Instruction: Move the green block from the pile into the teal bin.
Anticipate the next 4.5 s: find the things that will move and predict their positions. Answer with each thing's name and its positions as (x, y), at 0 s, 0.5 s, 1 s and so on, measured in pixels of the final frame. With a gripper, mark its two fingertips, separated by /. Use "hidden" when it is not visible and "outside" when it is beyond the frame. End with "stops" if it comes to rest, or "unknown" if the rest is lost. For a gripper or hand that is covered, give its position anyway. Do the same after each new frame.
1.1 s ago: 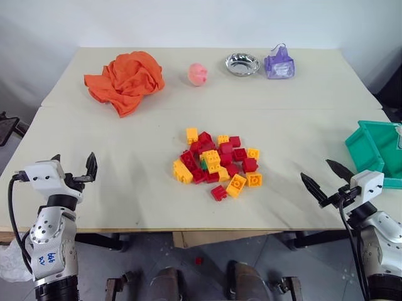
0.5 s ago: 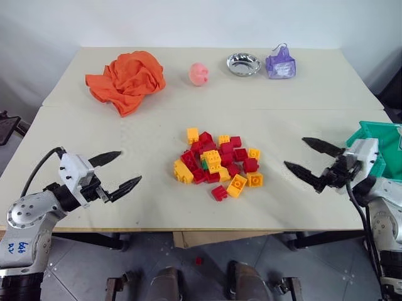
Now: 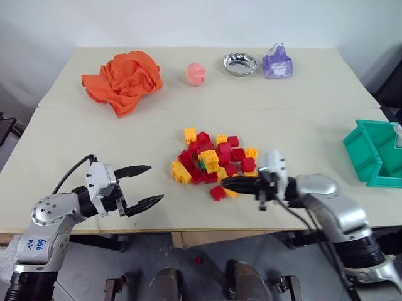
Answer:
green block: (203, 164) hidden (226, 144) (226, 144) (225, 144) (226, 144) (222, 143) (251, 129) (322, 119) (381, 152)
large yellow block: (209, 161) (217, 140) (212, 134) (210, 134) (210, 134) (211, 134) (208, 134) (211, 133) (215, 132) (214, 132)
small yellow block: (220, 174) (226, 164) (225, 167) (224, 170) (225, 171) (226, 171) (224, 171) (227, 171) (231, 172) (230, 172)
small red block: (248, 164) hidden (254, 163) (258, 161) (259, 161) (259, 161) (258, 161) (261, 161) (266, 162) (265, 162)
small red block: (231, 169) hidden (234, 166) (232, 165) (232, 165) (233, 165) (231, 164) (234, 165) (238, 166) (237, 166)
small red block: (237, 154) hidden (251, 151) (249, 150) (249, 150) (251, 150) hidden hidden (256, 152) (255, 152)
small red block: (224, 159) hidden (240, 146) (238, 146) (238, 146) (239, 146) (237, 147) (239, 153) (245, 155) (243, 155)
small red block: (224, 148) (230, 139) (233, 134) (232, 134) (231, 134) (232, 133) (228, 133) (231, 134) (236, 137) (235, 136)
left gripper: (151, 167)/(164, 195) (148, 166)/(162, 194) (150, 166)/(165, 194) (150, 165)/(164, 192) (149, 163)/(164, 189) (151, 163)/(167, 188) (156, 161)/(172, 188) (173, 157)/(186, 185) (194, 153)/(206, 182) (209, 148)/(220, 178)
right gripper: (222, 180)/(220, 184) (210, 151)/(209, 154) (232, 155)/(232, 158) (264, 156)/(259, 166) (266, 144)/(255, 161) (230, 135)/(218, 153) (227, 136)/(216, 151) (256, 125)/(246, 138) (326, 113)/(316, 124) (382, 138)/(382, 147)

